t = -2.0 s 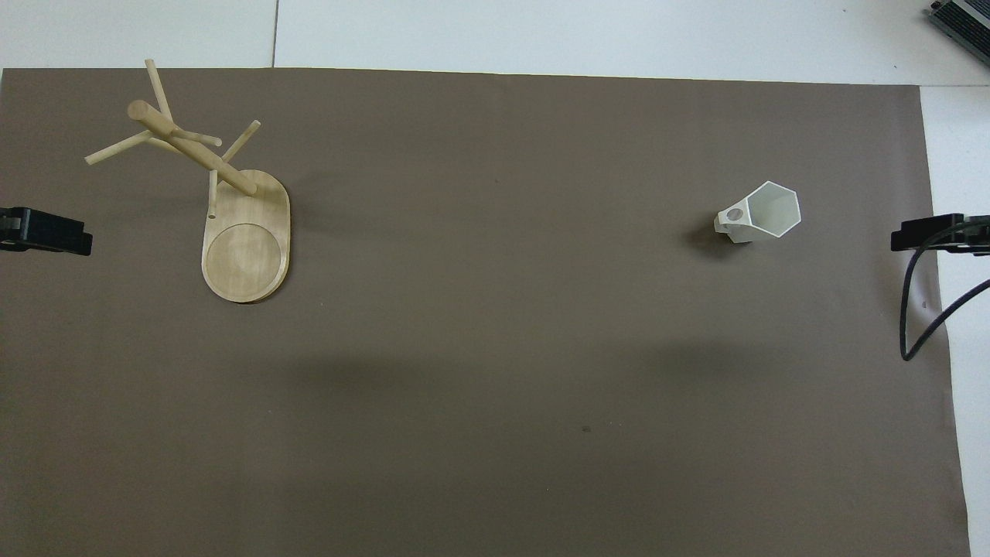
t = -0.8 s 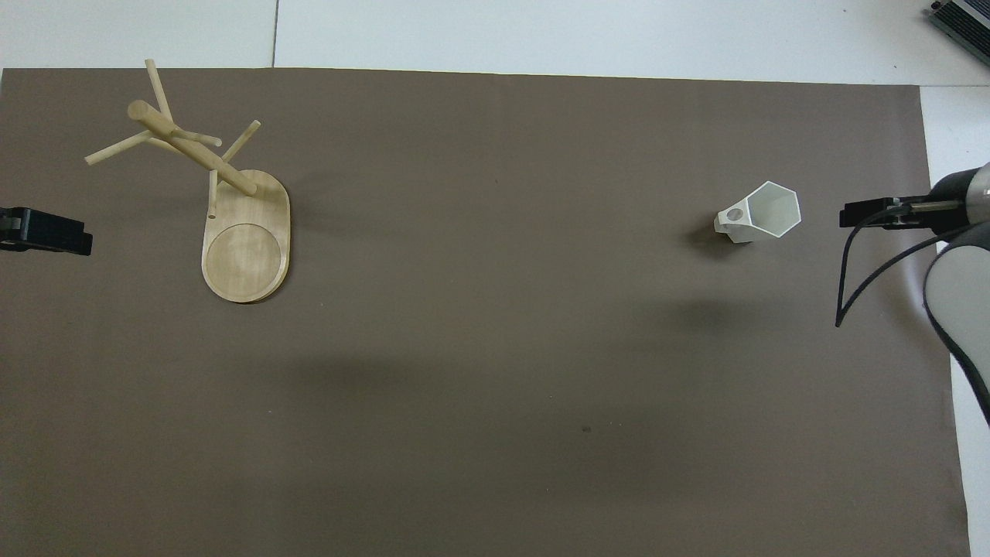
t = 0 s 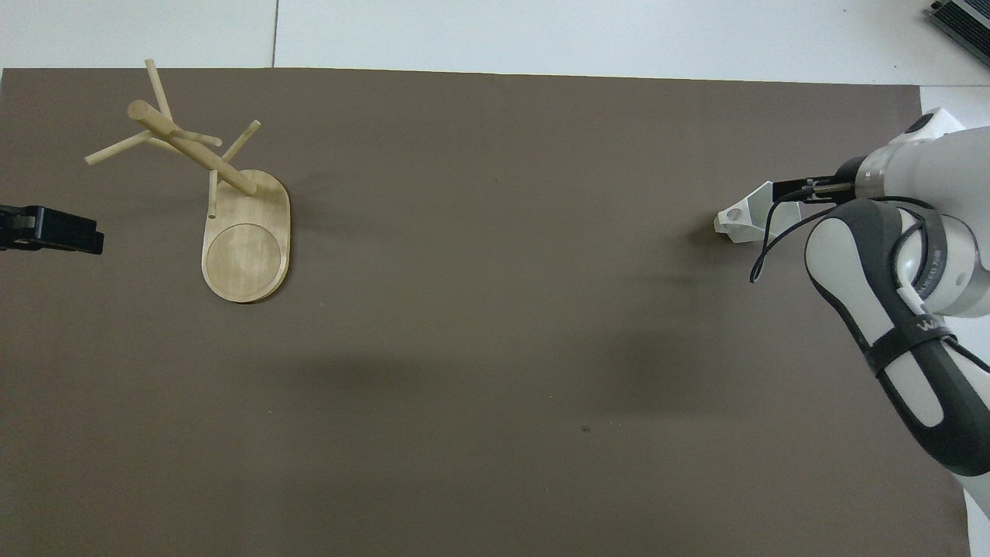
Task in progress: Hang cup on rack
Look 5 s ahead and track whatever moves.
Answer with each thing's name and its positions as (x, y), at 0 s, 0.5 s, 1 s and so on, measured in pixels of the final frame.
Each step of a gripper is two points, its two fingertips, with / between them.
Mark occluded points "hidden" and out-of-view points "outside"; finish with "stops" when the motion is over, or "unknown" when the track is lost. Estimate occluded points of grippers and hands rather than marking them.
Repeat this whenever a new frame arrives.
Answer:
white hexagonal cup: (760, 213) (760, 213) (764, 210) (758, 208) (719, 204) (586, 200) (426, 203) (391, 211) (363, 232) (344, 244) (340, 241)
robot's left gripper: (91, 241)/outside (90, 241)/outside (90, 241)/outside (89, 241)/outside (89, 241)/outside (89, 241)/outside (94, 243)/(2, 239) (91, 258)/outside (98, 258)/(10, 246) (133, 260)/(73, 209) (163, 298)/(136, 226)
robot's right gripper: (835, 189)/(776, 192) (828, 196)/(771, 199) (801, 197)/(783, 198) (787, 199)/(784, 198) (764, 189)/(761, 190) (616, 191)/(614, 191) (468, 198)/(466, 197) (436, 208)/(434, 207) (415, 225)/(412, 224) (384, 242)/(381, 242) (388, 235)/(385, 235)

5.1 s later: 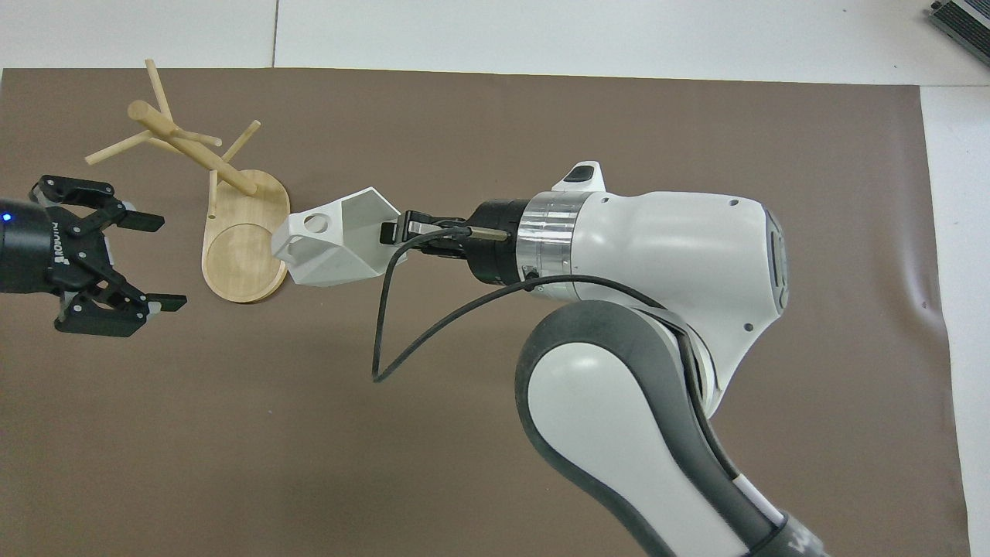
white hexagonal cup: (340, 238) (327, 240) (313, 243) (315, 243) (316, 243) (302, 236) (275, 215) (264, 202) (264, 195) (266, 182) (259, 161)
robot's left gripper: (175, 298)/(153, 225) (234, 287)/(224, 213) (266, 290)/(261, 213) (292, 290)/(287, 213) (302, 284)/(298, 230) (299, 282)/(294, 228) (265, 263)/(254, 212) (251, 249)/(228, 208) (261, 241)/(231, 204) (266, 234)/(233, 203) (265, 203)/(227, 175)
robot's right gripper: (387, 234)/(384, 233) (371, 237)/(368, 236) (359, 240)/(356, 239) (361, 240)/(358, 240) (364, 239)/(361, 238) (368, 242)/(358, 240) (418, 246)/(363, 228) (613, 225)/(558, 214) (807, 223)/(737, 232) (935, 253)/(863, 254) (952, 270)/(882, 274)

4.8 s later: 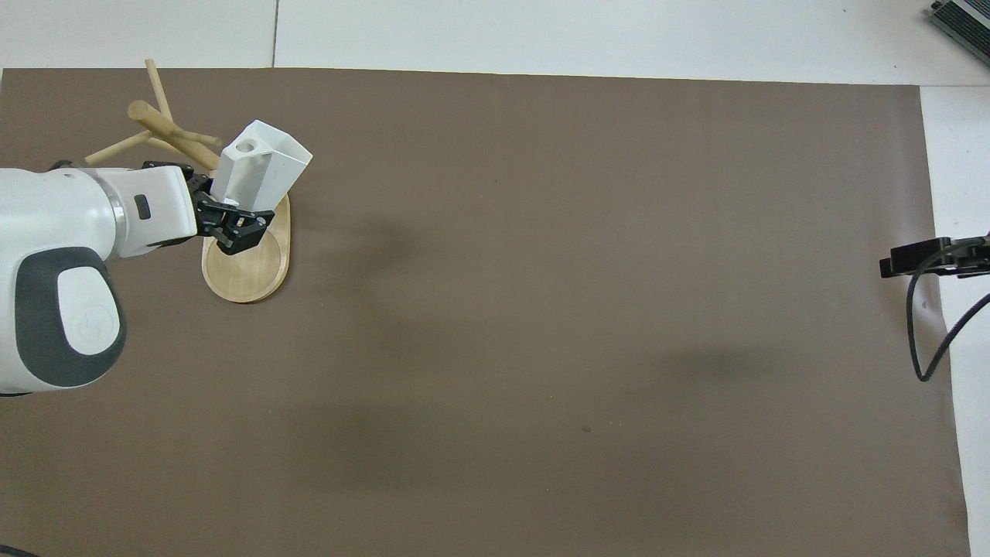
white hexagonal cup: (261, 167) (256, 151) (249, 150) (240, 152) (229, 151) stops
robot's left gripper: (266, 215)/(229, 186) (267, 196)/(228, 173) (271, 191)/(230, 183) (271, 186)/(231, 189) (266, 182)/(228, 193) (259, 180)/(222, 193) (259, 179)/(222, 191) (262, 176)/(212, 192) (255, 169)/(197, 181) (196, 200)/(121, 201) (143, 229)/(56, 219)
robot's right gripper: (957, 269)/(886, 269) (957, 267)/(887, 272) (951, 267)/(878, 260) (939, 271)/(867, 264) (935, 272)/(863, 266) (937, 273)/(866, 266) (937, 271)/(864, 264) (937, 271)/(865, 264) (935, 271)/(863, 264) (923, 268)/(851, 264) (924, 268)/(852, 264)

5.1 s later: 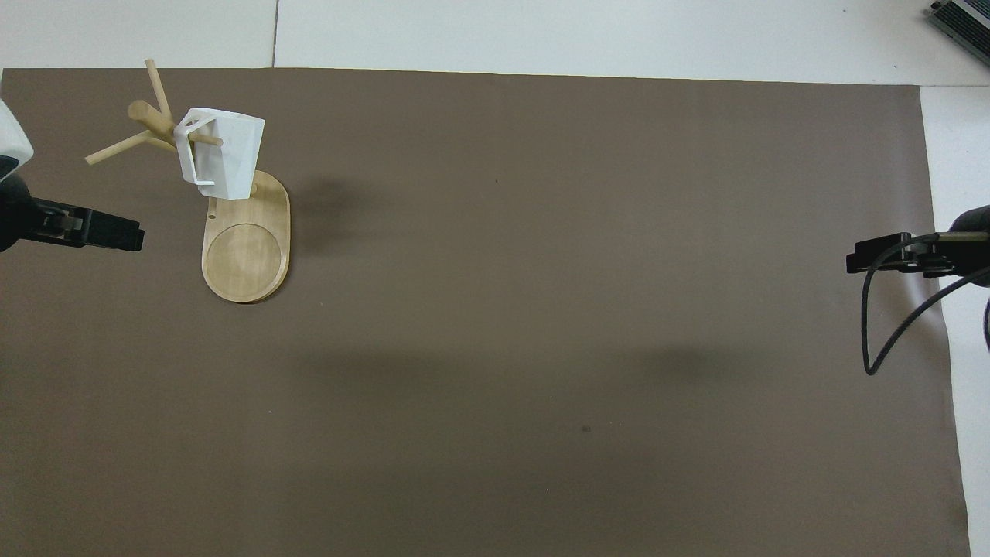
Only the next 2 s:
robot's left gripper: (135, 236)/(47, 224) (84, 242)/outside (73, 243)/outside stops

